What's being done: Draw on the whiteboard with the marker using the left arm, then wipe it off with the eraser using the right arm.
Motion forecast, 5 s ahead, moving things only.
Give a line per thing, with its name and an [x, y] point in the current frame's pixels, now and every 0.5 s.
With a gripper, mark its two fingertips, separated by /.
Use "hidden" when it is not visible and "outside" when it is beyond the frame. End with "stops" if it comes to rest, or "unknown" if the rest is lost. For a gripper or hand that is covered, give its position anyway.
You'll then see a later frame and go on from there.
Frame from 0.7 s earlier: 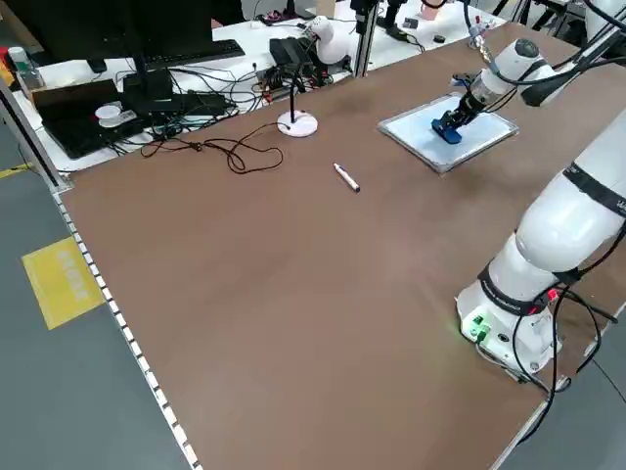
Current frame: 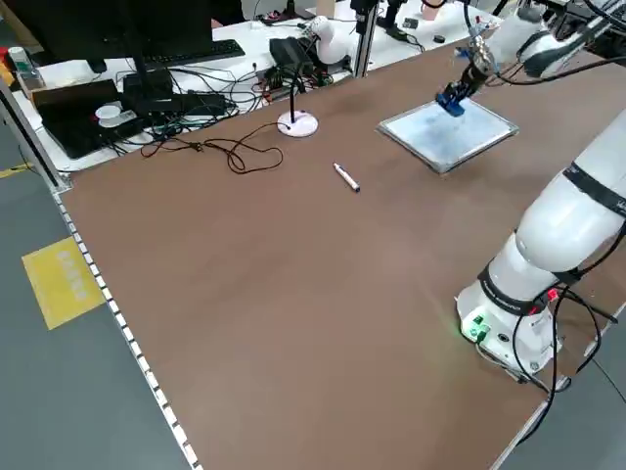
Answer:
blue whiteboard eraser: [450, 105] [475, 89] [500, 73] [515, 66] [523, 66] [523, 77] [523, 80] [523, 83] stops
right gripper: [445, 105]/[455, 100] [470, 89]/[479, 84] [496, 74]/[504, 69] [511, 67]/[518, 62] [520, 67]/[527, 62] [520, 78]/[527, 73] [520, 81]/[527, 76] [517, 83]/[526, 76] [513, 85]/[525, 75] [514, 58]/[529, 54] [516, 24]/[536, 28]

